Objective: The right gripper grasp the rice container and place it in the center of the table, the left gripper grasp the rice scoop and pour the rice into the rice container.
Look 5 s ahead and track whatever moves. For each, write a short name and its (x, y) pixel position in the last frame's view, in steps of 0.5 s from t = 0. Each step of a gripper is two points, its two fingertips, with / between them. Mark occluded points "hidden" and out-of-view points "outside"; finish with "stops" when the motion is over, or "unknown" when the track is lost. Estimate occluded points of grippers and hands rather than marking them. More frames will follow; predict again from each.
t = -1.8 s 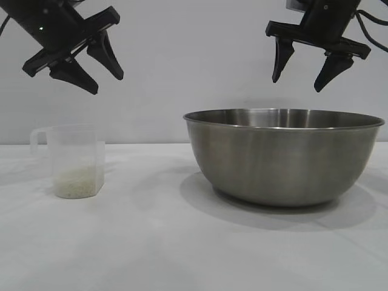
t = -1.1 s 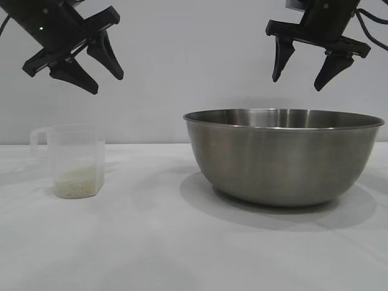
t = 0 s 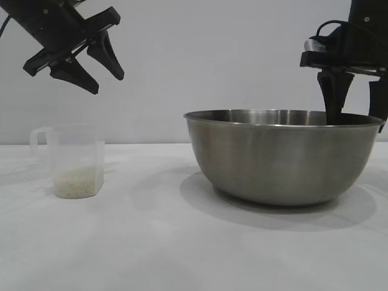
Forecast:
steel bowl: (283, 155) (256, 155) (229, 155) (207, 155) stops
left gripper: (96, 92)/(122, 78) (97, 92)/(123, 78) (98, 93)/(123, 78) (98, 93)/(124, 78) (99, 93)/(124, 78) (100, 93)/(125, 78) (100, 93)/(125, 78) (100, 93)/(125, 78) (100, 93)/(125, 78) (100, 93)/(125, 78) (97, 81)/(122, 67)
right gripper: (333, 129)/(377, 132) (317, 131)/(348, 133) (300, 134)/(318, 134) (287, 138)/(295, 136) (283, 105)/(325, 110) (324, 31)/(375, 33) outside outside outside outside outside

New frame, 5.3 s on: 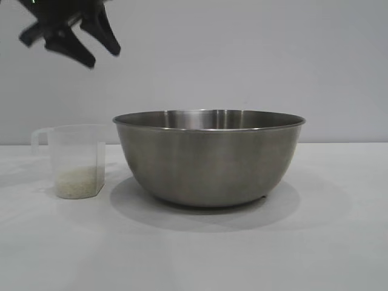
left gripper: (93, 65)/(118, 53) (72, 4)/(96, 0) outside outside outside outside outside outside (0, 147)/(8, 151) (3, 131)/(22, 153) (13, 123)/(35, 151)

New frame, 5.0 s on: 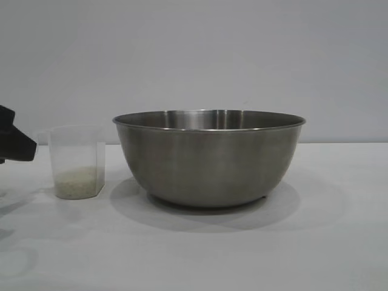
clear plastic measuring cup: (75, 160) (75, 160) (76, 160) (79, 159) (89, 150) (95, 98) (117, 66) (150, 48) (173, 39) (174, 49) (172, 54)
white rice: (78, 183) (78, 183) (78, 182) (80, 181) (90, 171) (97, 119) (116, 84) (145, 64) (168, 55) (179, 72) hidden
left gripper: (12, 123)/(35, 152) (25, 123)/(40, 150) (38, 124)/(47, 148) (56, 130)/(63, 147) (64, 122)/(69, 136) (71, 76)/(76, 85) (98, 42)/(102, 46) (141, 17)/(145, 19) (175, 1)/(177, 3) (189, 4)/(190, 10) (196, 8)/(195, 17)

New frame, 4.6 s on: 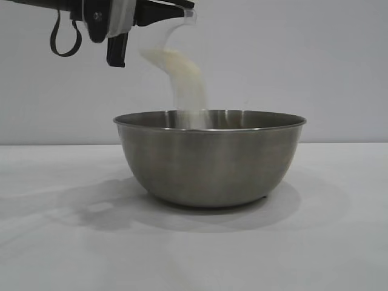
clear plastic measuring cup: (175, 52) (172, 55) (172, 55) (179, 51) (185, 47) (192, 33) (182, 13) (119, 43) (80, 96) (68, 144) (70, 156)
left gripper: (193, 5)/(193, 13) (198, 10)/(196, 18) (203, 11)/(200, 19) (210, 6)/(207, 14) (218, 2)/(215, 9) (197, 0)/(197, 5) (163, 0)/(165, 0) (107, 20)/(103, 31) (69, 71)/(59, 89) (62, 120)/(49, 135) (52, 144)/(48, 159)

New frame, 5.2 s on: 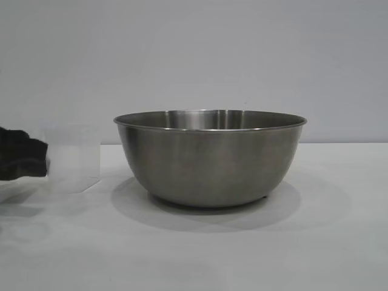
left gripper: (47, 152)/(48, 167) (33, 93)/(40, 108) (20, 33)/(31, 49) (3, 0)/(18, 0) outside outside outside outside outside outside outside

